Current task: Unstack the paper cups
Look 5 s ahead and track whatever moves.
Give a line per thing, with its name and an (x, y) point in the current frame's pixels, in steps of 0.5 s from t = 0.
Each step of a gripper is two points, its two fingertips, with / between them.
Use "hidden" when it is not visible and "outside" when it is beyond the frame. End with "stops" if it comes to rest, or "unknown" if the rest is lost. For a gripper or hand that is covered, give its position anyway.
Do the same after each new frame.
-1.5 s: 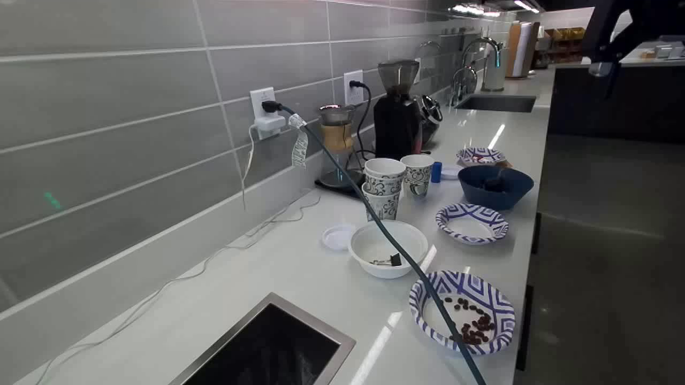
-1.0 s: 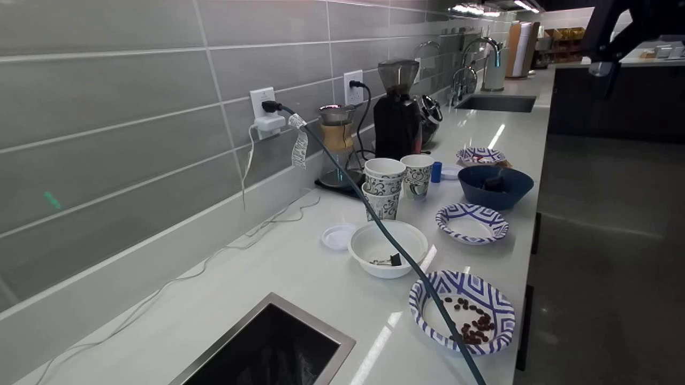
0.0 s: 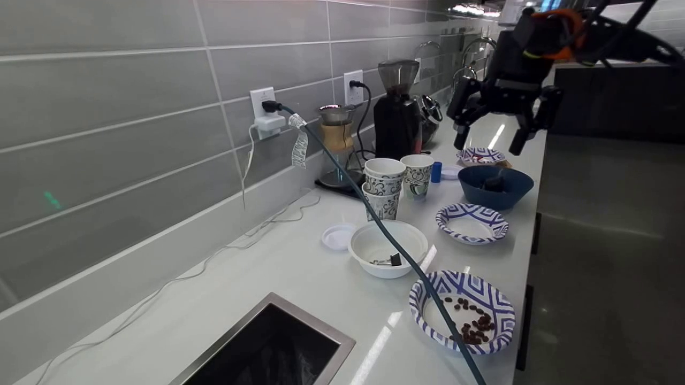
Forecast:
patterned paper cup: (384, 186) (384, 186) (384, 186) (384, 186) (383, 186) (378, 184) (377, 176) (378, 153) (389, 132) (419, 134) (431, 158)
patterned paper cup: (384, 191) (384, 191) (384, 191) (384, 191) (383, 191) (378, 190) (377, 182) (378, 160) (389, 140) (419, 141) (431, 165)
gripper: (513, 154)/(460, 148) (461, 164)/(416, 154) (432, 165)/(397, 157) (413, 169)/(388, 161) (404, 169)/(390, 165) (396, 167)/(395, 167) (394, 157)/(393, 157) (396, 138)/(394, 138) (408, 105)/(407, 104) (446, 113)/(445, 113) (454, 141)/(453, 140)

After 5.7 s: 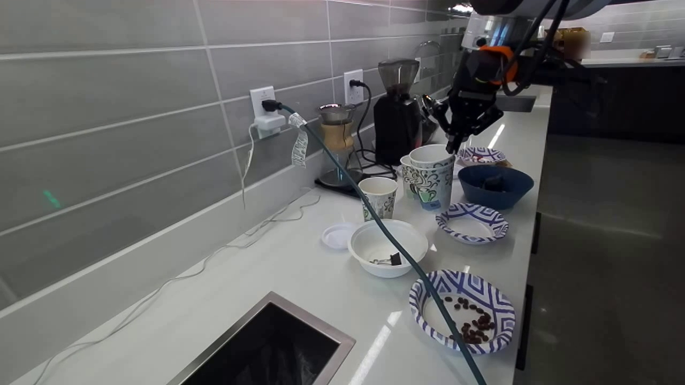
patterned paper cup: (431, 173) (428, 169) (425, 165) (428, 171) (433, 181) (438, 193) (427, 191) (432, 186) (441, 154) (448, 142) (455, 160)
patterned paper cup: (431, 182) (429, 189) (426, 196) (427, 200) (432, 203) (438, 205) (426, 207) stops
empty blue-patterned paper bowl: (472, 224) (473, 222) (473, 221) (468, 215) (471, 215) (477, 216) (490, 224) (495, 227) stops
gripper: (452, 153)/(451, 153) (445, 140)/(444, 140) (444, 144)/(442, 143) (446, 149)/(445, 149) (460, 162)/(459, 161) (459, 172)/(458, 172) (444, 171)/(443, 171) (451, 169)/(450, 169) (460, 132)/(459, 131) (475, 116)/(473, 116) (479, 145)/(477, 145)

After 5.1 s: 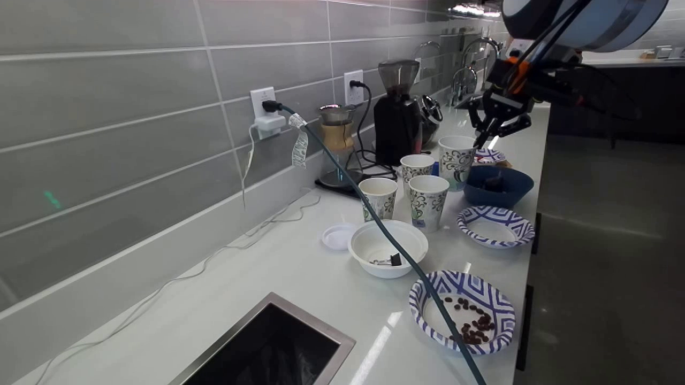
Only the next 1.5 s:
patterned paper cup: (456, 163) (456, 179) (458, 188) (458, 188)
gripper: (478, 148)/(477, 148) (476, 164)/(473, 163) (479, 148)/(456, 140) (556, 89)/(501, 89)

